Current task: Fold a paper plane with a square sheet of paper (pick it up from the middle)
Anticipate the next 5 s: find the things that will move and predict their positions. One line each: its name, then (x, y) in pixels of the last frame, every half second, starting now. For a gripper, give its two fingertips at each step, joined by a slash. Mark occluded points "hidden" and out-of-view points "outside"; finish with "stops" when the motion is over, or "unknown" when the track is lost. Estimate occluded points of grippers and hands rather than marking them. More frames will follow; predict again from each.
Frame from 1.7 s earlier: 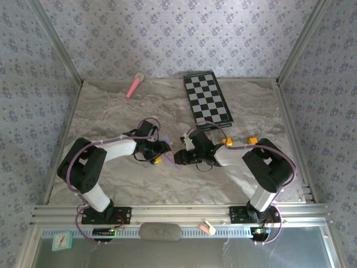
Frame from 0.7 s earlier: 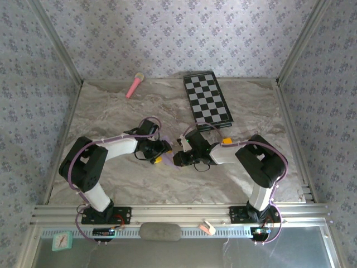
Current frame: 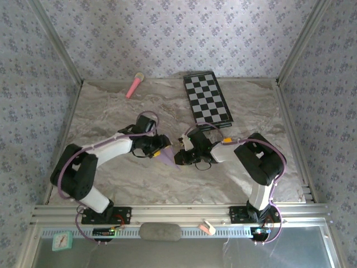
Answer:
robot's left gripper: (160, 152)/(169, 146) (164, 152)/(168, 148) (168, 151)/(170, 149) stops

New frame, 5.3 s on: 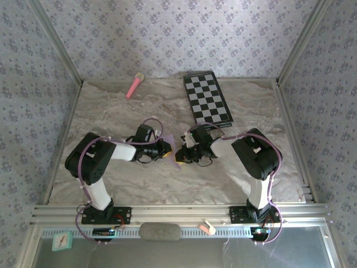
robot's left gripper: (172, 152)/(173, 150) (171, 151)/(173, 149) (166, 152)/(168, 150) (163, 155)/(168, 151) (163, 155)/(170, 151) (163, 155)/(171, 152) (163, 155)/(172, 152) (163, 154)/(173, 150) (167, 147)/(174, 144) (174, 151)/(177, 149) (173, 153)/(176, 152)

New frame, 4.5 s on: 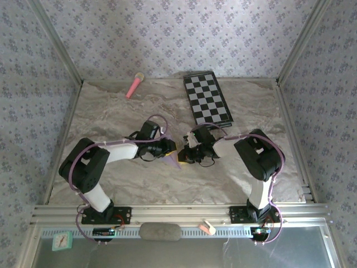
robot's right gripper: (178, 161)/(178, 161) (178, 161)/(178, 161) (177, 161)/(178, 161) (179, 165)/(180, 166) (180, 165)/(183, 165) (178, 164)/(179, 164) (177, 165)/(177, 165) (177, 167)/(178, 167) (177, 168)/(178, 168) (179, 170)/(179, 170) (179, 170)/(180, 170)

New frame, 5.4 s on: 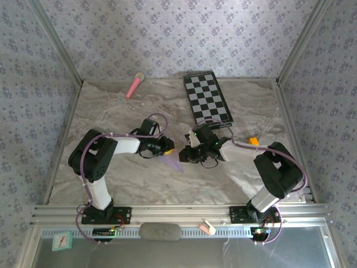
robot's left gripper: (172, 150)/(175, 148) (172, 150)/(175, 148) (172, 150)/(175, 148) (172, 146)/(175, 143) (173, 152)/(176, 151) (174, 154)/(176, 153) (158, 144)/(160, 143) (163, 138)/(165, 137) (169, 153)/(171, 152) stops
robot's right gripper: (179, 160)/(181, 160) (176, 162)/(177, 162) (175, 165)/(176, 166) (180, 167)/(181, 167) (182, 168)/(183, 168) (182, 168)/(183, 168) (183, 168)/(184, 168) (182, 166)/(183, 166) (181, 164)/(183, 163) (179, 161)/(181, 161) (182, 165)/(183, 165)

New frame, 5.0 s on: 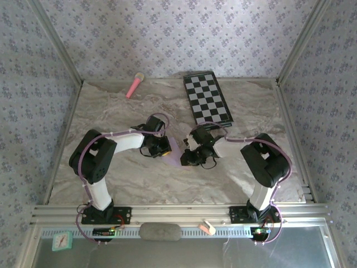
purple folded paper: (173, 153) (173, 153) (173, 153) (173, 153) (173, 153) (173, 153) (173, 153) (171, 139) (170, 129) (169, 125) (169, 123)
robot's left gripper: (168, 153)/(169, 152) (168, 153)/(169, 152) (168, 153)/(169, 152) (168, 153)/(170, 152) (168, 143)/(174, 139) (152, 150)/(160, 143) (154, 149)/(161, 141) (157, 139)/(163, 131) (170, 133)/(174, 128) (174, 129)/(175, 127) (173, 128)/(174, 128)
robot's right gripper: (182, 164)/(183, 165) (184, 169)/(186, 169) (186, 171)/(188, 171) (191, 174)/(193, 174) (188, 155)/(194, 156) (179, 150)/(184, 150) (175, 151)/(177, 150) (176, 134)/(176, 134) (174, 124)/(175, 124) stops

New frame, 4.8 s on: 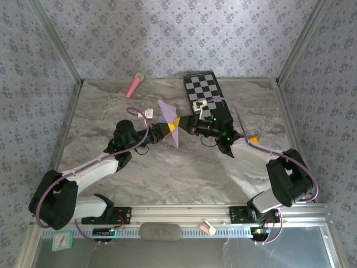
purple folded paper: (169, 123) (168, 123) (154, 129) (148, 137) (151, 141) (155, 144) (157, 146) (157, 145) (158, 144) (166, 146) (175, 148)
robot's left gripper: (173, 128)/(174, 127) (171, 131)/(171, 131) (154, 132)/(155, 132) (142, 139)/(143, 140) (148, 146)/(150, 147) (151, 147)/(155, 149) (168, 153)/(176, 153) (150, 148)/(160, 145) (153, 148)/(163, 145) (171, 155)/(179, 150) (173, 155)/(180, 149)
robot's right gripper: (175, 122)/(175, 122) (187, 120)/(193, 123) (207, 130)/(219, 131) (215, 130)/(228, 133) (219, 131)/(232, 134) (219, 131)/(232, 135) (220, 130)/(232, 135) (214, 130)/(226, 135) (209, 133)/(221, 137) (199, 143)/(208, 149) (189, 155)/(194, 159)

